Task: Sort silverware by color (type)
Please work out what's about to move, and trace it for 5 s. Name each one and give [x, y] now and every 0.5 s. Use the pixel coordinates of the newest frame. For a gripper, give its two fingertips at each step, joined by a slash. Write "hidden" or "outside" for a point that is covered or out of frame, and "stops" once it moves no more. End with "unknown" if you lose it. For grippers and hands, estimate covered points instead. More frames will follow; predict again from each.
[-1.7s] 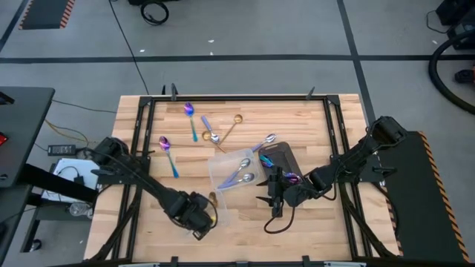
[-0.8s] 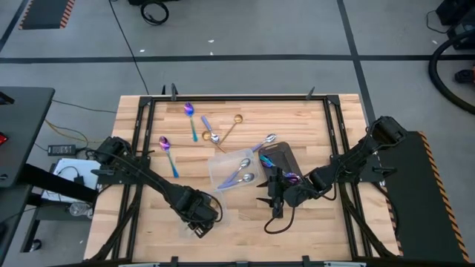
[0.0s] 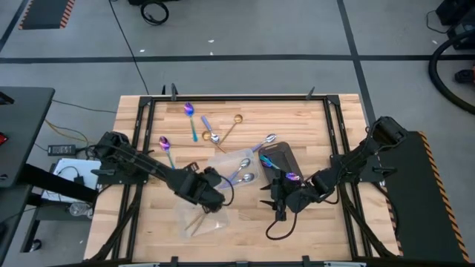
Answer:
robot's left gripper: [205, 183]/[209, 190] [210, 162]/[214, 168] [216, 140]/[219, 146] [223, 127]/[226, 132] [226, 129]/[230, 133] [230, 126]/[234, 130] [228, 127]/[232, 131] [221, 133]/[224, 136] [222, 136]/[222, 136] [224, 133]/[224, 133] [226, 132]/[230, 137]
robot's right gripper: [260, 201]/[261, 190] [263, 200]/[264, 189] [264, 199]/[265, 189] [265, 195]/[266, 185] [266, 207]/[267, 196] stops

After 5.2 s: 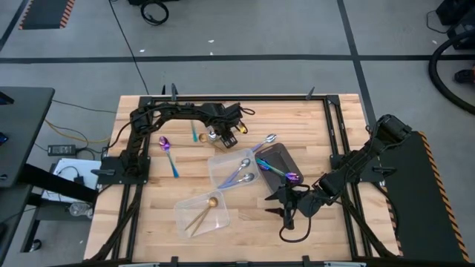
gold spoon: [232, 136] [232, 137] [236, 141] [238, 142] [239, 143] [240, 143] [240, 143] [239, 141] [232, 144] [221, 161] [211, 182]
robot's left gripper: [225, 134]/[228, 138] [229, 137]/[229, 137] [237, 141]/[237, 141] [241, 140]/[241, 140] [244, 138]/[246, 144] [242, 145]/[242, 146] [244, 142]/[245, 142] [244, 140]/[244, 140] [238, 140]/[238, 140] [224, 162]/[224, 163] [212, 180]/[212, 180]

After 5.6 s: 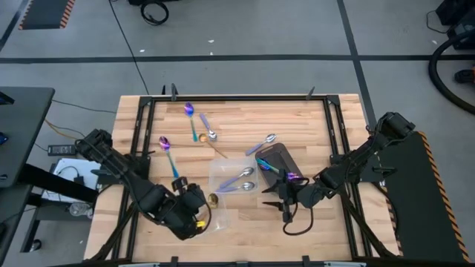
robot's left gripper: [201, 204]/[202, 204] [203, 210]/[203, 210] [204, 214]/[204, 214] [205, 214]/[205, 214] [204, 214]/[204, 214] [203, 212]/[205, 214] [198, 202]/[202, 206] [197, 188]/[200, 193] [194, 173]/[198, 178] [187, 170]/[189, 172] [175, 165]/[178, 167]
robot's right gripper: [262, 202]/[262, 192] [261, 201]/[261, 191] [261, 199]/[261, 189] [261, 198]/[260, 188] [260, 199]/[260, 188] [260, 200]/[260, 189] [261, 202]/[261, 191] [265, 207]/[265, 197] stops

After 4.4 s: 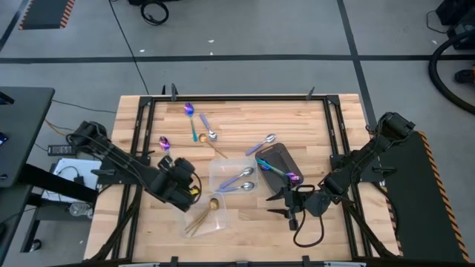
iridescent spoon: [168, 155] [168, 155] [168, 155] [169, 155] [169, 156] [170, 156] [172, 158] [177, 161] [186, 164] [198, 164] [210, 163]
robot's left gripper: [188, 170]/[192, 174] [177, 166]/[180, 168] [169, 161]/[176, 164] [170, 159]/[178, 161] [167, 160]/[175, 162] [167, 162]/[173, 163] [169, 164]/[170, 164] [175, 165]/[176, 165] [184, 168]/[184, 169] [193, 167]/[194, 167] [208, 163]/[209, 163]

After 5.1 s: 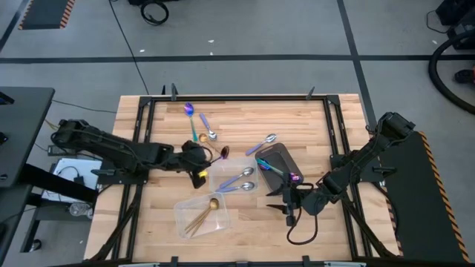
iridescent spoon: [212, 162] [229, 163] [247, 164] [258, 163] [260, 158] [262, 154] [263, 153] [264, 154] [272, 161] [284, 170] [284, 171]
robot's left gripper: [211, 164]/[211, 164] [230, 163]/[230, 164] [246, 161]/[246, 162] [253, 158]/[252, 159] [255, 153]/[255, 154] [262, 149]/[262, 150] [265, 148]/[265, 149] [266, 147]/[264, 151] [264, 167]/[263, 173] [247, 196]/[246, 202] [240, 197]/[239, 202]
robot's right gripper: [267, 205]/[267, 196] [274, 208]/[274, 199] [286, 215]/[286, 206] [283, 201]/[284, 192] [280, 167]/[283, 160] [272, 161]/[275, 153] [269, 160]/[271, 155] [269, 158]/[269, 158] [280, 159]/[280, 159] [286, 165]/[286, 165] [288, 169]/[288, 169]

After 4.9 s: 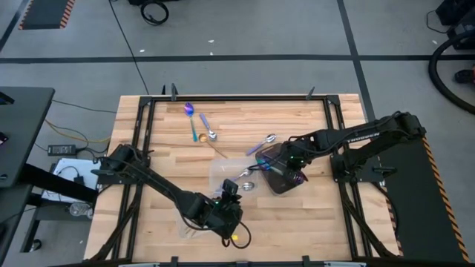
robot's left gripper: [241, 196]/[240, 202] [237, 193]/[235, 199] [226, 187]/[226, 193] [228, 183]/[228, 190] [228, 175]/[228, 181] [221, 170]/[221, 177] stops
robot's right gripper: [287, 168]/[287, 168] [289, 170]/[289, 170] [285, 169]/[286, 167] [279, 167]/[280, 163] [274, 160]/[275, 156] [266, 152]/[266, 148] [253, 143]/[254, 139] [256, 142]/[256, 135] [261, 145]/[262, 137] [263, 147]/[263, 138] [261, 140]/[261, 131]

